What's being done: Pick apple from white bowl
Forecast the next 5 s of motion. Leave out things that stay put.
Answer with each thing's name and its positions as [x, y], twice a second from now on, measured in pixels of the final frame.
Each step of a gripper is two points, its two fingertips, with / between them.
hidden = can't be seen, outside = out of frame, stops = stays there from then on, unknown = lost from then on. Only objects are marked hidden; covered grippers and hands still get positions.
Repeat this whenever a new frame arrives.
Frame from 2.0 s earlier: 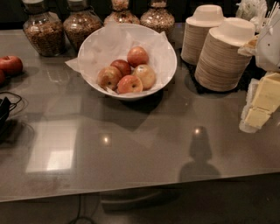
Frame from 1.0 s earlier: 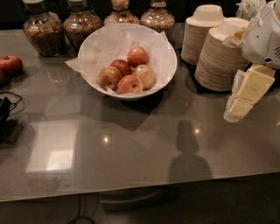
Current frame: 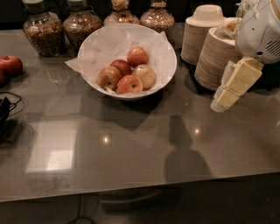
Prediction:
robot gripper: [217, 108]/[216, 34] [199, 100]/[205, 31] [182, 92]/[190, 30] [167, 83]/[173, 30] [156, 76]/[161, 30] [148, 73]/[152, 33] [141, 70]/[145, 39] [140, 69]/[144, 39] [140, 68]/[144, 39] [138, 69]/[143, 38] [136, 73]/[143, 34]

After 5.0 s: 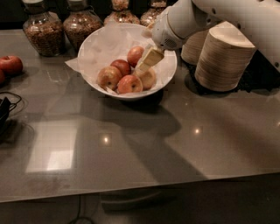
robot gripper: [136, 73]/[143, 34] [132, 71]/[138, 35] [129, 70]/[136, 37] [128, 70]/[135, 38] [128, 70]/[135, 39] [129, 70]/[137, 39] [131, 71]/[140, 39] [131, 68]/[139, 40] [133, 64]/[138, 43] [133, 63]/[138, 43] [132, 61]/[138, 42]

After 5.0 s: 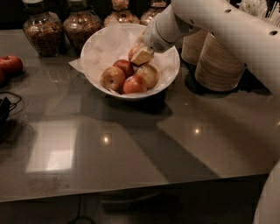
red apple: [139, 56] [142, 47] [147, 46] [141, 53] stops
robot gripper: [132, 61]/[138, 42] [136, 46]/[141, 29] [141, 28]/[143, 21] [137, 28]/[140, 23] [137, 28]/[140, 23] [137, 29]/[140, 23] [135, 41]/[140, 17] [137, 49]/[147, 10] [139, 58]/[153, 3] [139, 53]/[150, 15] [140, 45]/[145, 29]

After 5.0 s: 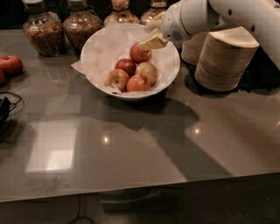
robot gripper: [140, 45]/[145, 29] [140, 49]/[145, 32] [137, 65]/[148, 27] [133, 65]/[145, 29] [132, 63]/[143, 31] [132, 65]/[143, 34] [133, 66]/[144, 38] [133, 64]/[143, 39] [134, 61]/[142, 39] [135, 59]/[142, 39] [133, 57]/[141, 36]

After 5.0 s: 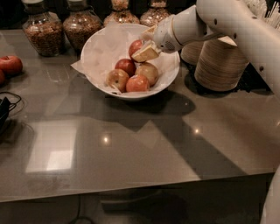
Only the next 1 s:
red apple: [140, 51] [137, 42] [139, 46]
robot gripper: [133, 57]/[141, 36] [131, 50]/[137, 25] [133, 54]/[136, 27]

